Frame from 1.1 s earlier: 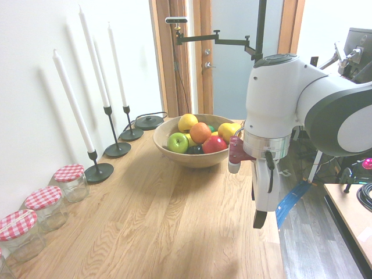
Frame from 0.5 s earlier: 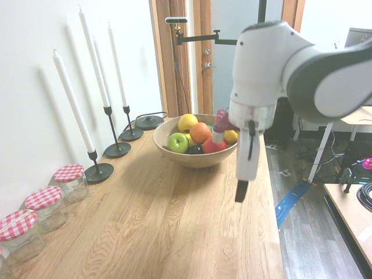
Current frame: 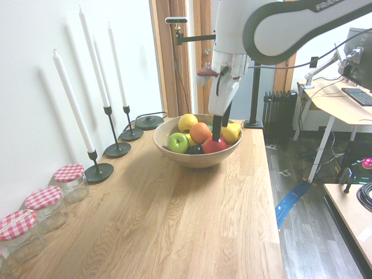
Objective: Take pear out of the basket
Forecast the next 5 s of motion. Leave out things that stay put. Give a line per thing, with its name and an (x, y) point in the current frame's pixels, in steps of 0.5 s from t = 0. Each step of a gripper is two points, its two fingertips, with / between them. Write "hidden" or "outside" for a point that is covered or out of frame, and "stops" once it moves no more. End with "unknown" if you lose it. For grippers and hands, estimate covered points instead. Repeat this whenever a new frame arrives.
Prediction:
yellow apple-shaped fruit: (188, 123) (188, 123) (188, 123) (188, 123) (189, 123) (188, 119) (187, 111) (183, 106) (186, 123) (187, 156) (175, 179)
gripper: (222, 125)/(215, 138) (220, 110)/(208, 119) (213, 107)/(199, 113) (200, 111)/(186, 117) (194, 118)/(181, 125) (196, 121)/(182, 129) (194, 116)/(182, 123) (186, 101)/(175, 108) (189, 119)/(181, 131) (191, 154)/(185, 169) (178, 171)/(170, 187)

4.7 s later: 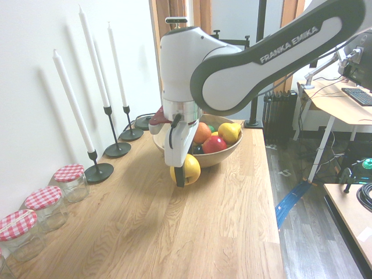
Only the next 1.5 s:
yellow apple-shaped fruit: (185, 170) (169, 185) (159, 199) (157, 207)
gripper: (187, 164)/(181, 181) (172, 178)/(164, 196) (162, 193)/(153, 212) (160, 200)/(150, 220)

